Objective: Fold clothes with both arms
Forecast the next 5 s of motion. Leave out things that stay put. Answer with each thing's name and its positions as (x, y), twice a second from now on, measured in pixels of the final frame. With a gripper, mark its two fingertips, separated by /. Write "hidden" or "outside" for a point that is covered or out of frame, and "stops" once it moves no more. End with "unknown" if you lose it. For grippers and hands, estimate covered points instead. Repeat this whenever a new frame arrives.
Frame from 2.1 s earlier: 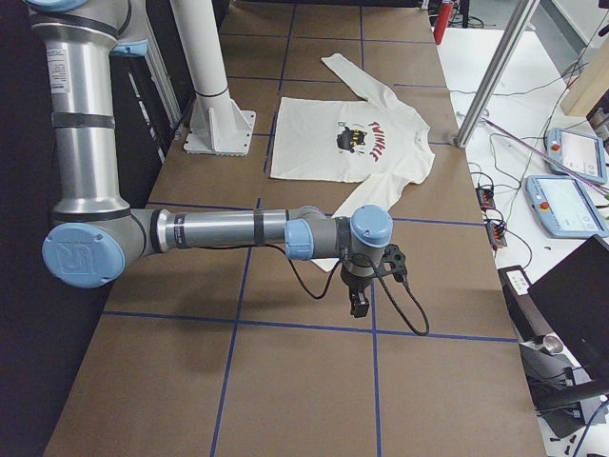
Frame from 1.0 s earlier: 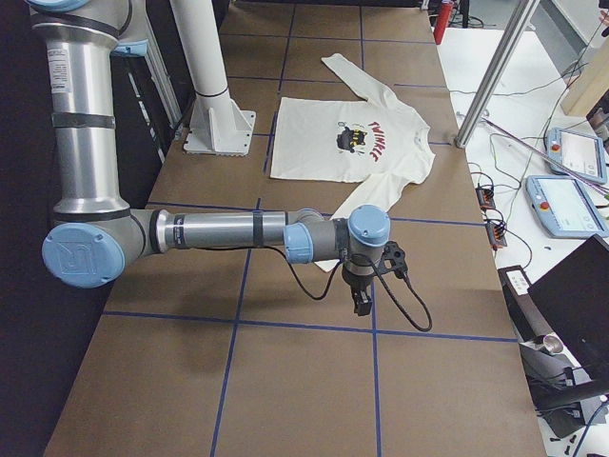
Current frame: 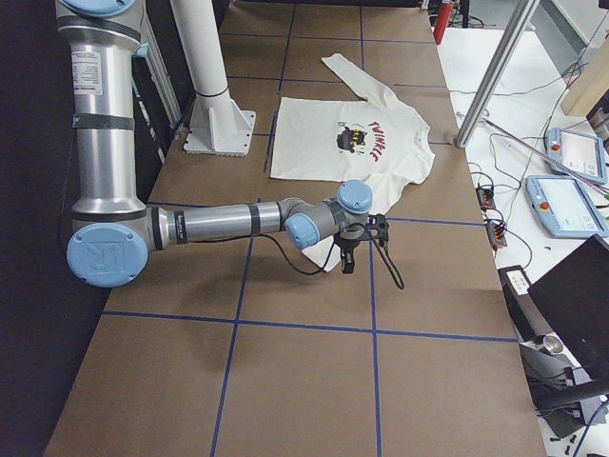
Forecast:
cream long-sleeve shirt: (356, 146) (356, 146) (356, 146) (356, 146) (356, 146) (356, 145) (357, 144) (357, 140) (355, 136) stops
robot's left gripper: outside outside/(342, 1) outside/(342, 2) outside/(342, 1) outside/(342, 1) outside/(342, 1) outside/(344, 1) outside/(346, 1) outside/(346, 1) outside/(346, 0) (349, 9)/(346, 15)
robot's right gripper: (342, 244)/(346, 271) (329, 246)/(331, 271) (326, 255)/(326, 278) (323, 267)/(323, 277) (329, 261)/(329, 262) (333, 246)/(333, 246) (352, 179)/(352, 179) (362, 114)/(362, 114) (360, 87)/(360, 88) (355, 85)/(355, 87) (366, 78)/(363, 92)

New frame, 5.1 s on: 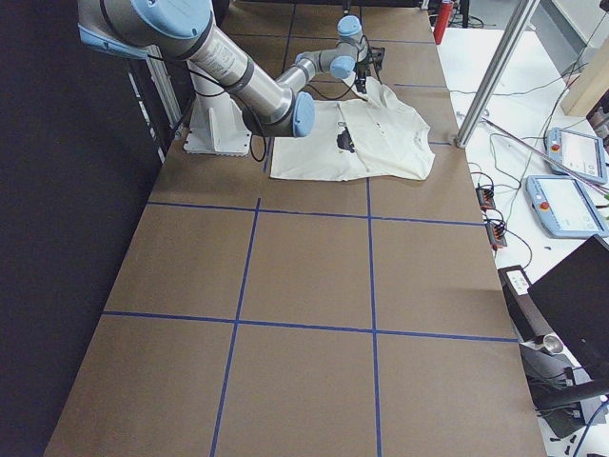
robot's left gripper: (348, 13)/(346, 20) (340, 38)/(340, 45) (341, 45)/(342, 52) (340, 50)/(340, 57) (338, 53)/(338, 58) (339, 56)/(339, 56) (348, 53)/(348, 53) (370, 65)/(370, 65) (372, 132)/(372, 132) (364, 158)/(365, 158) (365, 163)/(366, 163)
robot's right gripper: (369, 78)/(365, 94) (381, 101)/(375, 121) (382, 112)/(376, 133) (382, 116)/(376, 136) (382, 116)/(376, 136) (382, 117)/(376, 137) (384, 127)/(378, 149) (382, 154)/(377, 178) (379, 177)/(377, 201) (371, 182)/(370, 207) (370, 182)/(368, 207)

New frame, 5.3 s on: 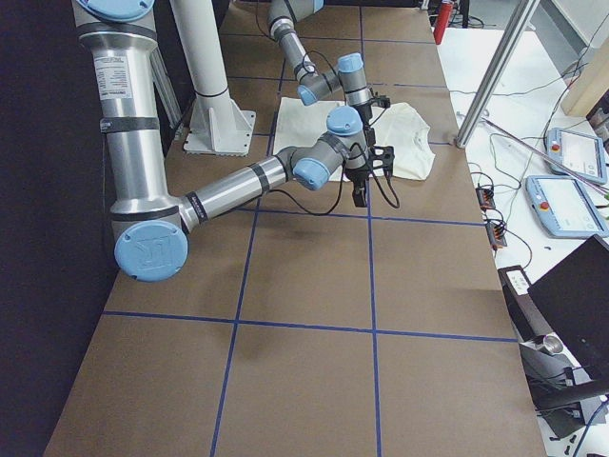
robot's left gripper: (368, 154)/(372, 156) (362, 117)/(365, 119) (354, 94)/(357, 97) (353, 93)/(356, 96) (353, 94)/(355, 96) (353, 94)/(355, 96) (344, 88)/(348, 91) (309, 89)/(314, 94) (288, 93)/(292, 99) (281, 95)/(285, 100) (283, 96)/(283, 98)
robot's right gripper: (366, 181)/(364, 205) (338, 163)/(331, 184) (296, 157)/(287, 174) (278, 161)/(269, 176) (276, 168)/(268, 180) (272, 177)/(272, 178) (272, 172)/(272, 172) stops

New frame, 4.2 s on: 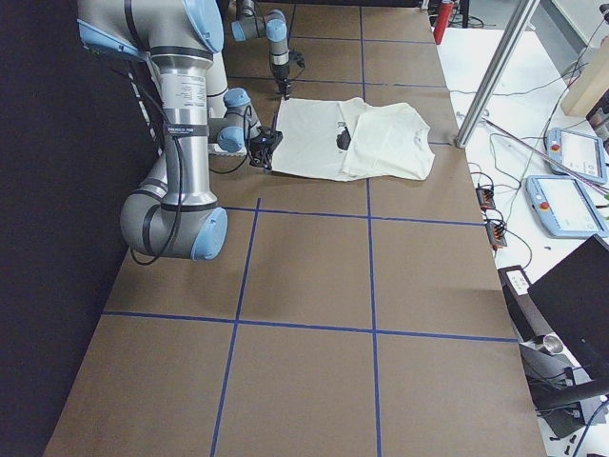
robot's left gripper: (283, 94)/(287, 100) (281, 95)/(284, 99) (283, 97)/(283, 97) (283, 97)/(283, 97) (281, 95)/(284, 100) (280, 96)/(283, 100) (281, 98)/(281, 99) (281, 96)/(281, 96) (273, 82)/(273, 82) (293, 78)/(293, 78) (349, 75)/(349, 75)
robot's right gripper: (270, 169)/(270, 169) (270, 169)/(270, 169) (270, 171)/(270, 171) (270, 171)/(270, 171) (271, 170)/(271, 170) (271, 170)/(271, 171) (271, 171)/(271, 171) (272, 170)/(272, 170) (263, 165)/(263, 165) (283, 147)/(283, 147) (341, 155)/(341, 155)

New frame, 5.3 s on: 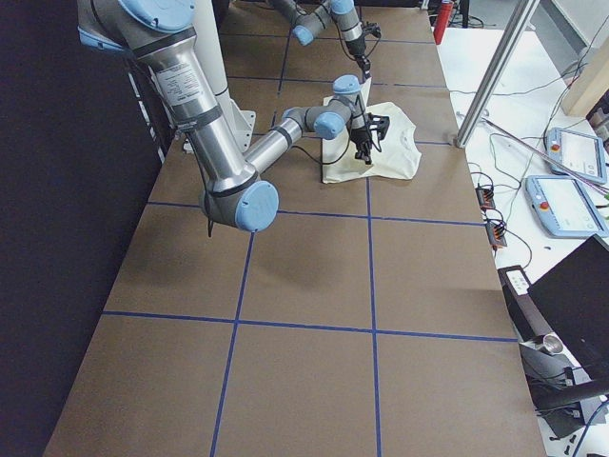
cream long-sleeve shirt: (368, 140) (372, 139) (376, 139) (375, 139) (375, 139) (375, 139) (375, 139) (375, 139) (375, 139) (366, 142) (327, 160)
robot's left gripper: (371, 79)/(371, 79) (386, 87)/(386, 87) (389, 88)/(389, 88) (389, 88)/(390, 88) (388, 85)/(391, 89) stops
robot's right gripper: (373, 165)/(373, 165) (396, 174)/(396, 174) (404, 173)/(404, 173) (403, 172)/(402, 172) (394, 167)/(393, 170) (363, 178)/(359, 186) (347, 176)/(342, 184) (345, 174)/(340, 182) (343, 176)/(342, 178) (334, 165)/(334, 165) (272, 147)/(272, 147)

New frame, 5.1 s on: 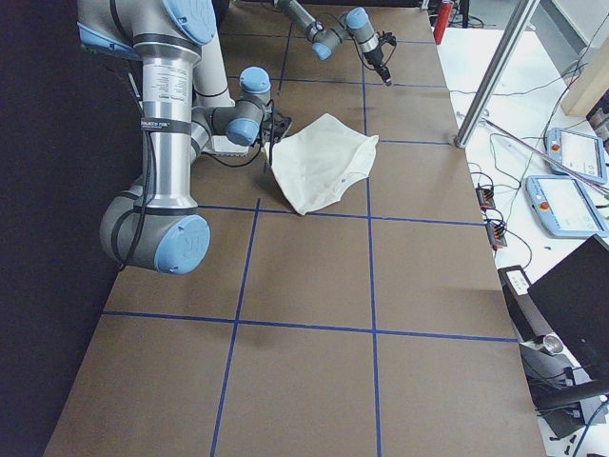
cream long-sleeve shirt: (322, 162) (312, 163) (304, 165) (304, 165) (304, 165) (304, 165) (304, 165) (324, 155) (345, 145) (354, 140) (353, 141)
robot's left gripper: (386, 83)/(390, 86) (377, 84)/(380, 86) (339, 101)/(343, 102) (316, 113)/(321, 116) (314, 116)/(319, 119) (316, 118)/(320, 120) (318, 119)/(320, 120) (341, 108)/(342, 108) (386, 103)/(387, 103) (395, 100)/(399, 102) (380, 88)/(384, 89)
robot's right gripper: (265, 145)/(264, 146) (249, 137)/(242, 146) (308, 131)/(293, 150) (343, 141)/(331, 161) (347, 142)/(335, 162) (347, 142)/(336, 162) (347, 142)/(336, 162) (347, 142)/(336, 162) (351, 137)/(339, 158) (350, 128)/(339, 148) (324, 132)/(315, 148)

